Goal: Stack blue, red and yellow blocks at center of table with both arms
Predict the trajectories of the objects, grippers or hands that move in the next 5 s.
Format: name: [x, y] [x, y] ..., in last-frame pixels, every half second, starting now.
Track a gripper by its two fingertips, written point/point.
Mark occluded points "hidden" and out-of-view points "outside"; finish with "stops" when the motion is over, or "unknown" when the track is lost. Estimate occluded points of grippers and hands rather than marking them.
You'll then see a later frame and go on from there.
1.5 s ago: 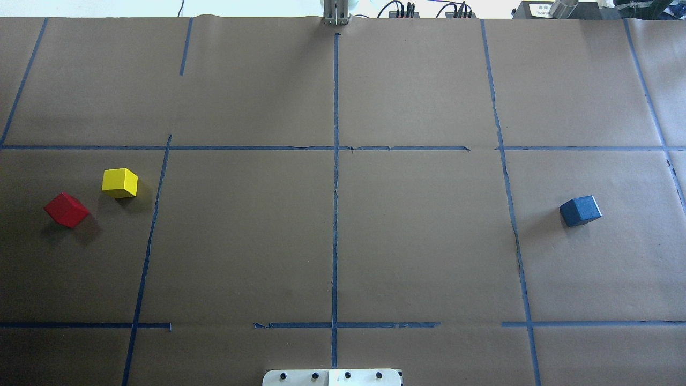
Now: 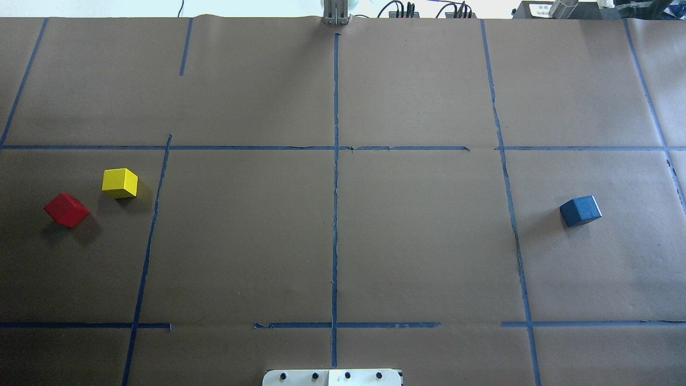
blue block: [580, 210] [580, 210] [580, 210] [580, 210] [580, 209] [568, 200] [472, 187] [370, 191] [334, 199] stops
robot's right gripper: outside [614, 188]/[644, 173] [575, 197]/[609, 186] [568, 211]/[602, 201] [569, 220]/[593, 213] [558, 213]/[578, 206] [467, 192]/[489, 189] [354, 197]/[378, 198] [319, 206]/[342, 208] [321, 209]/[343, 210] [309, 197]/[348, 199]

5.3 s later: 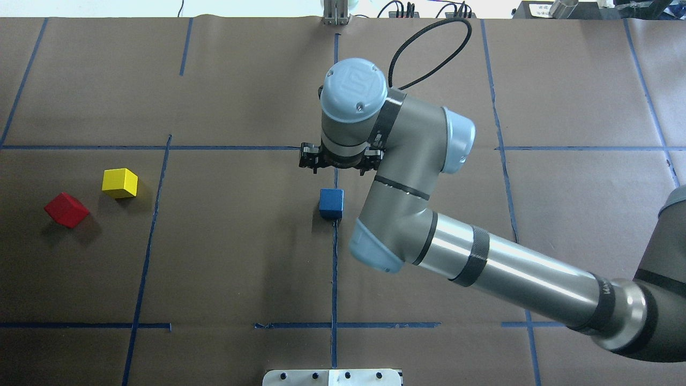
robot's left gripper: outside outside outside outside outside/[15, 158] [52, 177]/[94, 177] [80, 191]/[121, 192] [61, 199]/[95, 215] [44, 193]/[72, 215] stops
robot's right gripper: [322, 167]/[364, 168] [436, 118]/[477, 112] [637, 123]/[669, 108] outside outside stops

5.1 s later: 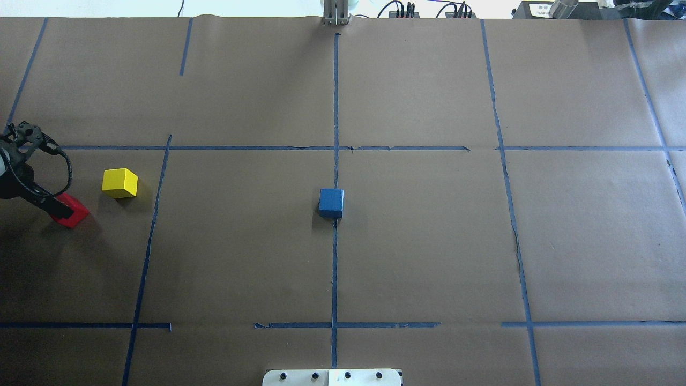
red block: [70, 211] [68, 211] [68, 211] [70, 212] [80, 206] [118, 181] [223, 179] [291, 184] [308, 191] [325, 198] [329, 199]
robot's left gripper: [40, 194]/[69, 214] [44, 194]/[72, 213] [52, 194]/[80, 212] [63, 204]/[83, 216] [76, 200]/[94, 209] [106, 176]/[128, 183] [217, 175]/[241, 180] [297, 183]/[322, 185] [315, 197]/[340, 199] stops

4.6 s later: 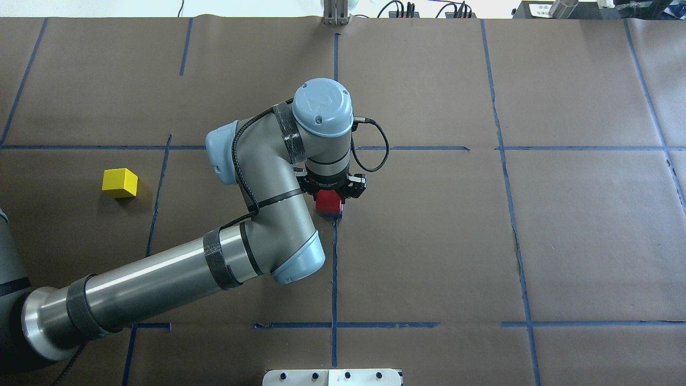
yellow block: [120, 182] [120, 182] [120, 182] [120, 182] [120, 182] [120, 182] [120, 182] [121, 182] [123, 182] [125, 182] [134, 179]
robot's left gripper: [318, 197]/[342, 200] [318, 197]/[342, 200] [313, 191]/[351, 194] [279, 163]/[322, 165] [166, 160]/[208, 165] [86, 176]/[126, 180] [87, 179]/[127, 182] [96, 178]/[135, 179] [107, 190]/[145, 192] [113, 194]/[148, 196] [127, 190]/[154, 192]

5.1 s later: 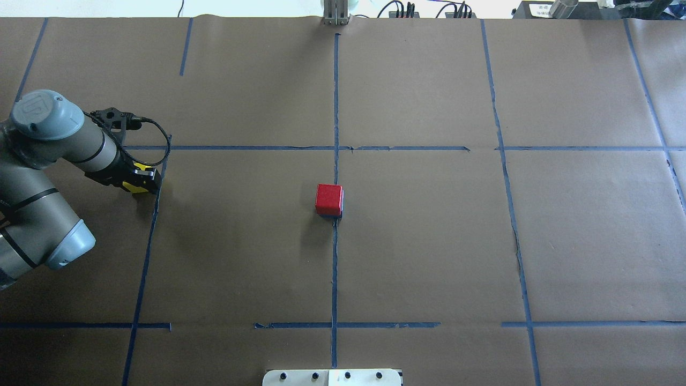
yellow block: [137, 178] [166, 157] [225, 139] [292, 165] [325, 182] [327, 187] stops
robot's left gripper: [131, 188]/[156, 190] [159, 168]/[184, 170] [218, 151]/[244, 154] [292, 175]/[318, 181] [315, 192]/[341, 199] [315, 195]/[340, 202] [314, 195]/[340, 202] [310, 193]/[346, 202] [298, 176]/[343, 186] [211, 141]/[256, 154] [19, 108]/[59, 124]

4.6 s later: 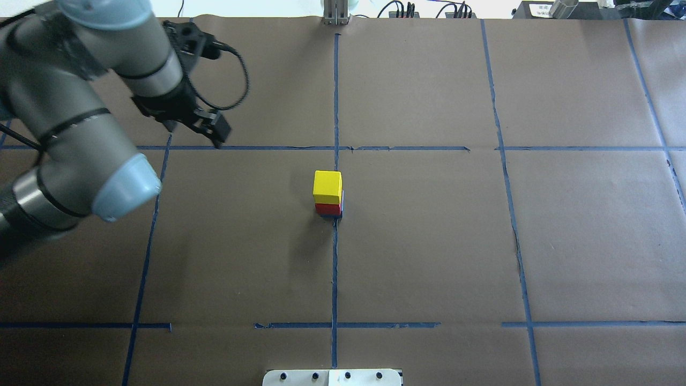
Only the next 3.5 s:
robot's left gripper: [168, 127]/[211, 142] outside/[6, 127] outside outside outside stops

